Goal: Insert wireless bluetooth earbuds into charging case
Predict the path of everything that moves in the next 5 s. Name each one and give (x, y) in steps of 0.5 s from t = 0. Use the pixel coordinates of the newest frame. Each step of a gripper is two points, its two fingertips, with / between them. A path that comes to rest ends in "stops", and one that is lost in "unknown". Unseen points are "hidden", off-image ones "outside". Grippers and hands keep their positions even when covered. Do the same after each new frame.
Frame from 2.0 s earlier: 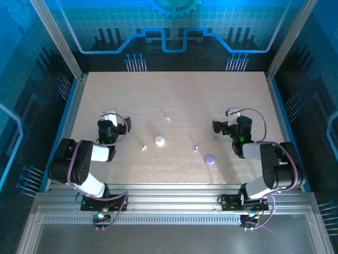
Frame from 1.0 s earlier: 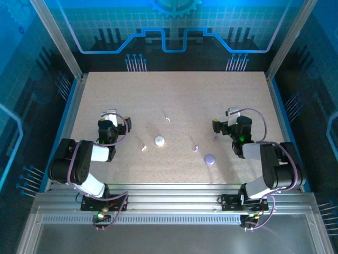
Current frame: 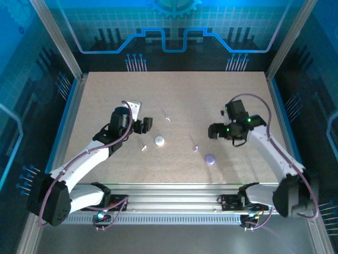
robot's left gripper: (133, 113)/(149, 119) (136, 127)/(151, 132) (137, 127)/(152, 132) (137, 127)/(152, 132) (137, 127)/(152, 132) (138, 127)/(152, 131) (158, 133)/(167, 141) (174, 140)/(179, 151) (177, 136)/(181, 145) (176, 134)/(180, 140) (179, 134)/(180, 137)
robot's right gripper: (214, 132)/(230, 134) (207, 160)/(222, 161) (204, 155)/(217, 155) (206, 156)/(217, 156) (205, 157)/(216, 158) (208, 157)/(216, 158) (200, 140)/(207, 143) (183, 131)/(189, 135) (176, 130)/(182, 133) (177, 130)/(183, 133) (177, 129)/(187, 133)

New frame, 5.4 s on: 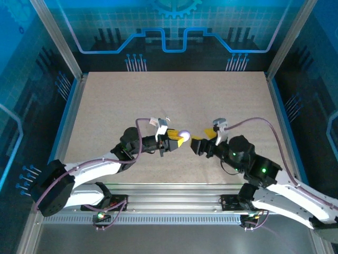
purple round charging case: (184, 135) (185, 140) (185, 142) (185, 143) (184, 145) (183, 146) (181, 148) stops
robot's left gripper: (182, 134)/(183, 138) (185, 138)/(185, 142) (184, 140)/(185, 144) (184, 141)/(184, 145) (184, 142)/(184, 147) (183, 136)/(184, 149) (180, 140)/(181, 154) (179, 141)/(180, 155) (180, 143)/(180, 153) (180, 144)/(180, 152) (180, 144)/(180, 149)
robot's right gripper: (193, 133)/(206, 129) (198, 145)/(206, 132) (189, 145)/(192, 134) (187, 146)/(188, 136) (186, 144)/(187, 138) (187, 142)/(187, 139) (183, 145)/(183, 142) (182, 147)/(182, 144) (181, 146)/(181, 143) (182, 146)/(182, 143) (185, 148)/(186, 137)

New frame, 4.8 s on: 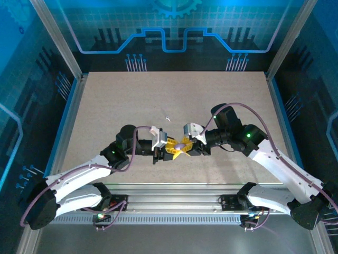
purple round charging case: (180, 147) (180, 146) (180, 145) (180, 143) (179, 139) (174, 134) (164, 130) (163, 132) stops
robot's left gripper: (180, 145)/(180, 151) (179, 144)/(180, 149) (179, 144)/(180, 149) (179, 143)/(180, 147) (179, 141)/(180, 145) (172, 135)/(174, 139) (161, 132)/(163, 135) (161, 133)/(163, 136) stops
robot's right gripper: (182, 147)/(182, 142) (185, 148)/(187, 135) (181, 145)/(183, 133) (186, 138)/(189, 127) (189, 134)/(194, 123) (193, 131)/(201, 124) (196, 134)/(206, 132) (193, 135)/(202, 134) (194, 137)/(201, 137) (197, 141)/(203, 141) (196, 143)/(202, 144)

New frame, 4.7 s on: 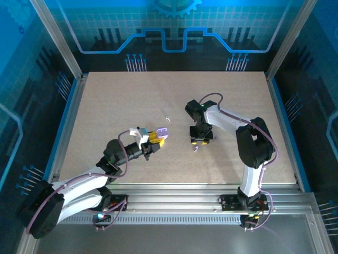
purple round charging case: (162, 134) (162, 134) (162, 134) (162, 134) (163, 135) (169, 138) (176, 134) (177, 133) (177, 132) (177, 131) hidden
purple earbud: (196, 149) (196, 149) (196, 149) (197, 149) (197, 147) (194, 138) (188, 131) hidden hidden hidden hidden
robot's left gripper: (161, 134)/(163, 137) (161, 134)/(163, 137) (161, 135)/(163, 138) (161, 135)/(163, 138) (161, 136)/(163, 139) (168, 139)/(170, 142) (175, 134)/(177, 137) (176, 134)/(178, 136) (176, 132)/(178, 135) stops
robot's right gripper: (197, 142)/(203, 142) (196, 144)/(202, 145) (196, 146)/(201, 147) (197, 146)/(200, 146) (197, 145)/(200, 145) (194, 133)/(197, 134) (187, 125)/(190, 126) (181, 125)/(184, 125) (179, 124)/(182, 124) stops

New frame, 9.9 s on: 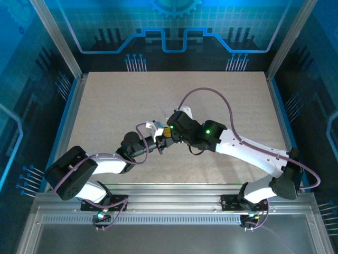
purple round charging case: hidden hidden (176, 126) (176, 126) (176, 126) (176, 126) (175, 126) (175, 125) (174, 126) (174, 129) (174, 132)
robot's right gripper: (175, 128)/(182, 127) (172, 128)/(179, 127) (180, 122)/(187, 122) (183, 123)/(190, 123) (182, 124)/(188, 124) (179, 124)/(185, 124) (177, 124)/(183, 124) (180, 122)/(186, 122) (196, 117)/(202, 118) (205, 125)/(210, 127) (215, 129)/(221, 132)

